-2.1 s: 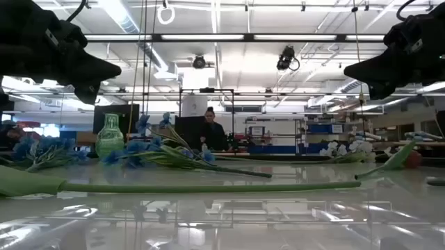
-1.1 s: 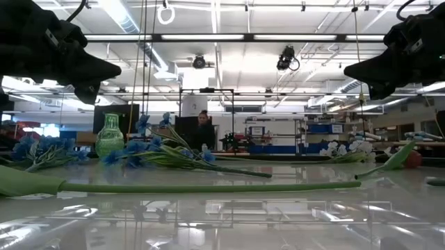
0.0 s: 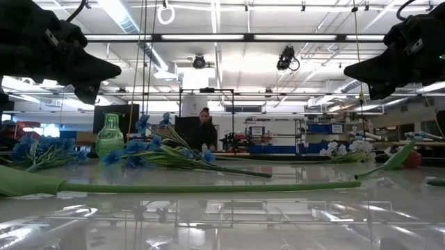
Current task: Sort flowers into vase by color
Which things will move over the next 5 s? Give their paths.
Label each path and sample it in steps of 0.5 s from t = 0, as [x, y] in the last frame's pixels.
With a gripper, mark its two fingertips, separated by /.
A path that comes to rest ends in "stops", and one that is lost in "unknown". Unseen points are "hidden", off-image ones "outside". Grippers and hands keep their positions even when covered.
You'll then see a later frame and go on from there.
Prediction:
robot's left gripper: [120, 71]/[119, 69] [120, 69]/[119, 67] [120, 29]/[119, 27] [124, 34]/[123, 32] [135, 61]/[135, 59] [137, 66]/[136, 64] [137, 67]/[137, 65] [104, 100]/[107, 96] [42, 125]/[47, 124] [23, 148]/[57, 144] [36, 167]/[71, 165]
robot's right gripper: [345, 72]/[344, 74] [345, 72]/[344, 74] [345, 70]/[343, 71] [343, 67]/[344, 70] [336, 77]/[336, 79] [317, 58]/[317, 59] [309, 76]/[310, 78] [311, 90]/[312, 92] [311, 91]/[312, 93] [314, 99]/[317, 104] [320, 110]/[326, 120]

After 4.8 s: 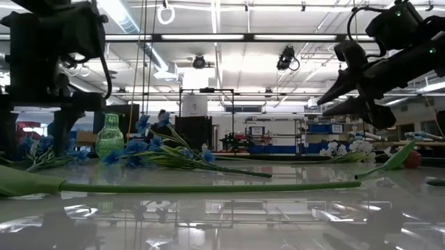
blue flower bunch: [46, 153] [58, 148] [91, 123] [113, 73] [113, 49] [113, 43] [134, 14] [149, 9] [158, 10] [168, 11] [179, 11]
robot's left gripper: [16, 157]/[60, 155] [47, 165]/[60, 165] [94, 131]/[95, 131] [119, 72]/[120, 72] [105, 57]/[107, 56] [111, 55]/[113, 54] [132, 28]/[134, 27] outside outside outside outside
robot's right gripper: [317, 106]/[323, 116] [320, 102]/[325, 112] [323, 81]/[324, 90] [330, 80]/[331, 85] [340, 69]/[339, 74] [333, 30]/[332, 36] [293, 6]/[292, 13] outside outside outside outside

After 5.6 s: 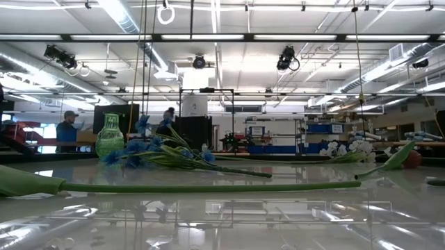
blue flower bunch: [192, 11] [181, 19] [176, 36] [133, 32] [120, 43] [116, 57] [112, 71] [109, 76] [107, 82] [105, 85] [105, 85]
robot's left gripper: outside [181, 28]/[181, 28] [172, 48]/[172, 47] [129, 47]/[129, 47] [120, 49]/[120, 49] [115, 64]/[115, 64] [112, 83]/[113, 83] [104, 100]/[119, 96] [80, 77]/[101, 77] [77, 43]/[98, 42] outside
robot's right gripper: outside outside outside outside outside outside outside outside/[276, 3] [280, 38]/[288, 44] [282, 75]/[290, 81] [333, 106]/[349, 112]

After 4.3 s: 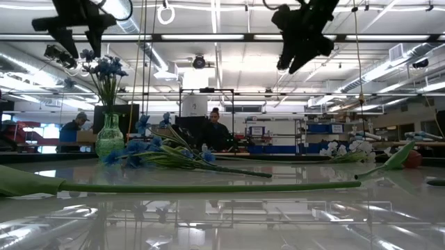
red tulip: [398, 161] [398, 161] [398, 161] [370, 147] [334, 129] [299, 111] [273, 65] [250, 27] [241, 21] [228, 29] [215, 37]
robot's left gripper: [77, 57]/[98, 56] [96, 25]/[113, 19] outside [197, 26]/[202, 14] [202, 31]/[206, 19] [220, 18]/[222, 5] [227, 12]/outside outside outside outside [216, 35]/[216, 34]
robot's right gripper: [281, 69]/[290, 74] [306, 87]/[318, 94] [376, 138]/[400, 141] [376, 165]/[404, 169] [387, 169]/[389, 170] [290, 106]/[291, 107] [257, 23]/[258, 24] outside outside outside outside

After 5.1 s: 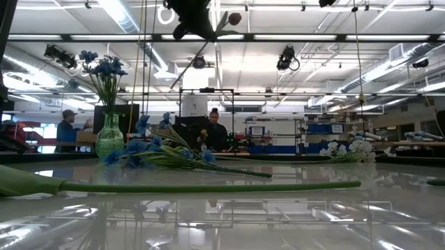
red tulip: [212, 39] [198, 48] [170, 53] [140, 46] [126, 39] [123, 51] [124, 69] [132, 83] stops
robot's left gripper: [214, 40]/[215, 39] [208, 46]/[209, 45] [166, 54]/[166, 54] [141, 51]/[142, 51] [126, 47]/[126, 47] [125, 55]/[126, 55] [124, 67]/[127, 66] [113, 66]/[125, 63] [109, 36]/[120, 30] [168, 53]/[176, 45] [180, 31]/[179, 14]
robot's right gripper: outside outside outside/[286, 1] outside/[285, 1] outside/[282, 2] outside/[280, 4] outside/[280, 3] outside/[280, 5] [294, 37]/[299, 44] [317, 66]/[323, 73] [276, 32]/[276, 43]

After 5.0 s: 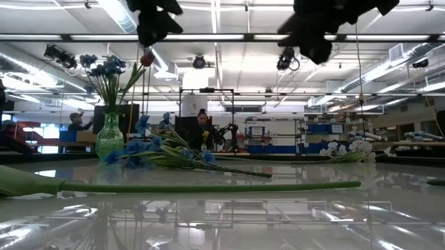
long green flower stem with broad leaf: [132, 186] [132, 186] [132, 186] [132, 186] [132, 187] [128, 186] [121, 183] stops
green leafy tulip stem: [437, 182] [437, 182] [437, 182] [437, 182] [436, 184] [424, 180] [405, 173] [398, 170] [404, 171] [397, 163] [349, 122]
robot's left gripper: [180, 31]/[179, 14] [164, 25]/[161, 4] [165, 42]/[161, 20] [148, 37]/[140, 10] [148, 37]/[140, 10] [150, 38]/[143, 12] [177, 35]/[175, 11] [179, 41]/[178, 19] [173, 47]/[171, 27] [167, 53]/[164, 34] [174, 47]/[172, 27]
robot's right gripper: [276, 32]/[276, 43] [278, 63]/[290, 78] outside outside outside outside [439, 139]/outside [376, 153]/[399, 154] [389, 178]/[413, 179] [400, 181]/[406, 181] [358, 135]/[359, 135]

